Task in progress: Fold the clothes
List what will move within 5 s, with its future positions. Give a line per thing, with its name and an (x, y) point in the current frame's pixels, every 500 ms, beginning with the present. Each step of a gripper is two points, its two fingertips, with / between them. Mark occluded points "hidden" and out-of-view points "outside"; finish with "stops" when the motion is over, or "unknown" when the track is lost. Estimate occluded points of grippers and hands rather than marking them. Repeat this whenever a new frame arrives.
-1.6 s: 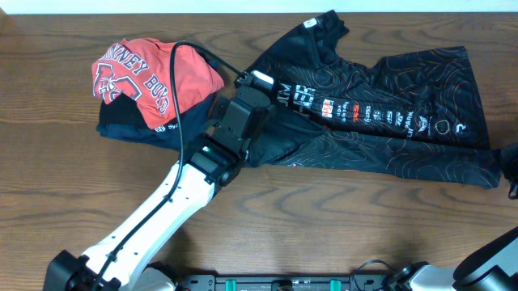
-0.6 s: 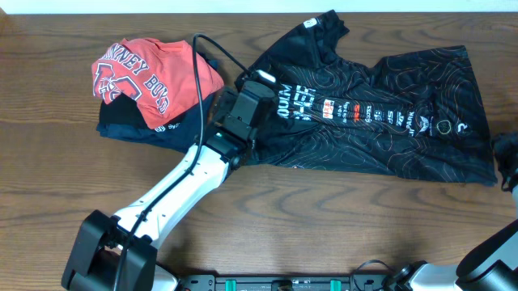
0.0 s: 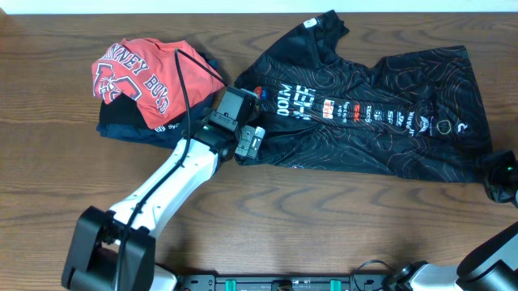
black patterned jersey: (368, 112) (368, 112) (368, 112) (368, 112) (368, 112) (366, 122) (366, 141) (368, 155) stops
robot's left gripper: (216, 120)/(251, 135) (234, 131)/(268, 146) (230, 138)/(264, 149) (235, 153)/(256, 158) (241, 158)/(248, 160) (239, 163)/(240, 164) (225, 195)/(226, 195) (213, 199)/(228, 201) (220, 180)/(241, 183) (255, 172)/(280, 182) (267, 174)/(285, 183)
robot's right gripper: (481, 157)/(487, 176) (464, 151)/(469, 167) (458, 169)/(471, 194) (479, 184)/(489, 207) (479, 174)/(485, 192) (473, 185)/(473, 185) (507, 209)/(507, 209) (510, 203)/(516, 226) (502, 183)/(509, 206) (498, 183)/(504, 205) (497, 183)/(503, 205)

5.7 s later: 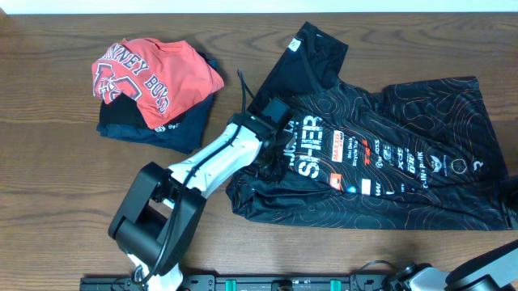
robot's left gripper: (274, 178)/(275, 178) (275, 176)/(291, 185) (278, 181)/(283, 183) (286, 170)/(287, 170) (291, 157)/(292, 158) (296, 139)/(297, 139) (297, 136)/(298, 136) (294, 140)/(295, 140) stops
robot's right gripper: (497, 183)/(503, 204) (498, 184)/(503, 204) (497, 183)/(503, 203) (497, 184)/(503, 203) (497, 183)/(503, 203) (497, 184)/(503, 203) (510, 182)/(515, 199) (500, 183)/(504, 199) (500, 188)/(504, 202) (499, 198)/(502, 207) (502, 201)/(505, 209)

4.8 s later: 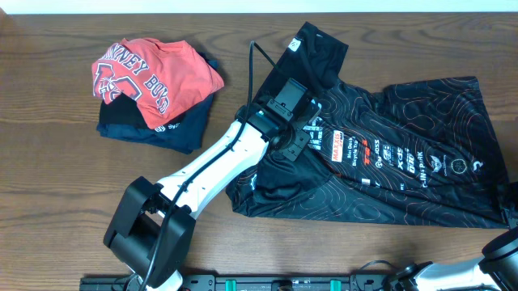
robot's left gripper: (294, 140)/(295, 140) (294, 140)/(295, 140) (293, 141)/(294, 142) (293, 141)/(294, 142) (293, 141)/(294, 142) (293, 141)/(294, 142) (290, 139)/(291, 140) (285, 135)/(286, 136) (261, 134)/(284, 151) (248, 178)/(271, 193) (253, 188)/(253, 188)
robot's right gripper: (501, 201)/(504, 209) (505, 205)/(505, 205) (512, 194)/(512, 194) (511, 193)/(515, 207) (506, 203)/(506, 203) outside outside outside outside (514, 164)/outside (513, 166)/(516, 191)

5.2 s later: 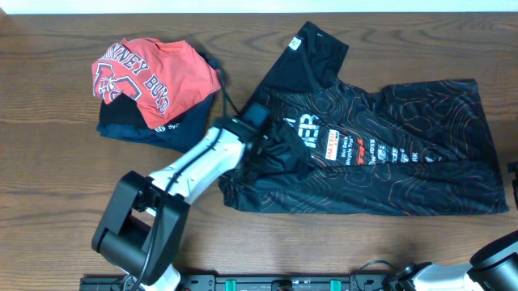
robot's left gripper: (239, 179)/(241, 181) (227, 144)/(256, 157) (247, 46)/(279, 61) (273, 34)/(297, 47) (276, 50)/(297, 61) (284, 61)/(295, 67) (281, 65)/(281, 65) (281, 59)/(281, 59) (272, 111)/(273, 111) (262, 83)/(283, 93) (258, 66)/(278, 77)
robot's right gripper: (513, 166)/(516, 191) (502, 138)/(508, 157) (463, 79)/(478, 95) (438, 105)/(452, 120) (433, 114)/(447, 130) (432, 119)/(445, 133) (446, 107)/(461, 120) (464, 84)/(479, 95) (452, 98)/(463, 109) (452, 99)/(463, 111) (444, 102)/(454, 114)

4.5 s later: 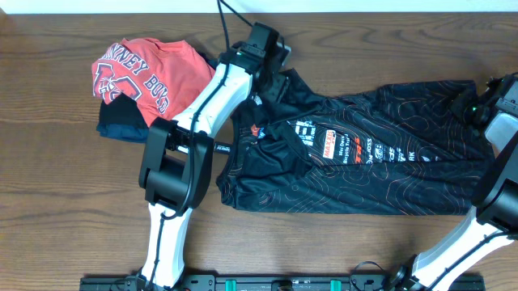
robot's left gripper: (262, 80)/(283, 90) (257, 68)/(277, 79) (264, 79)/(268, 81) (268, 63)/(268, 63) (279, 41)/(279, 42) (281, 38)/(282, 39) (281, 40)/(282, 41) (281, 43)/(282, 44) (275, 58)/(276, 58) stops
robot's right gripper: (452, 99)/(462, 111) (444, 102)/(454, 114) (461, 108)/(470, 123) (480, 100)/(490, 115) (474, 84)/(488, 100) (472, 83)/(486, 98) (468, 86)/(477, 95) (468, 91)/(468, 91) (510, 87)/(510, 87) (486, 70)/(497, 81) (460, 78)/(473, 88)

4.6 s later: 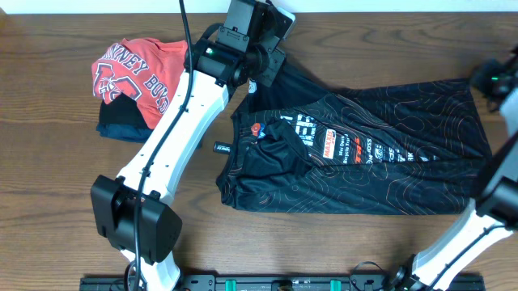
black patterned jersey: (358, 149) (358, 149) (358, 149) (359, 150) (361, 151) (364, 158) (366, 162) (367, 163) (365, 166) (364, 170) (363, 173)
robot's left gripper: (274, 55)/(274, 56) (274, 55)/(274, 56) (274, 56)/(274, 56) (272, 60)/(273, 61) (267, 75)/(268, 76) (281, 111)/(282, 111) (290, 144)/(291, 144) (288, 151)/(289, 151) (286, 153)/(287, 154) stops
robot's right gripper: (473, 69)/(485, 79) (459, 81)/(472, 91) (467, 87)/(467, 87) (491, 84)/(491, 84) (496, 86)/(496, 86) (512, 92)/(512, 92) (516, 102)/(516, 102) (516, 103)/(516, 103) (516, 120)/(516, 120) outside outside

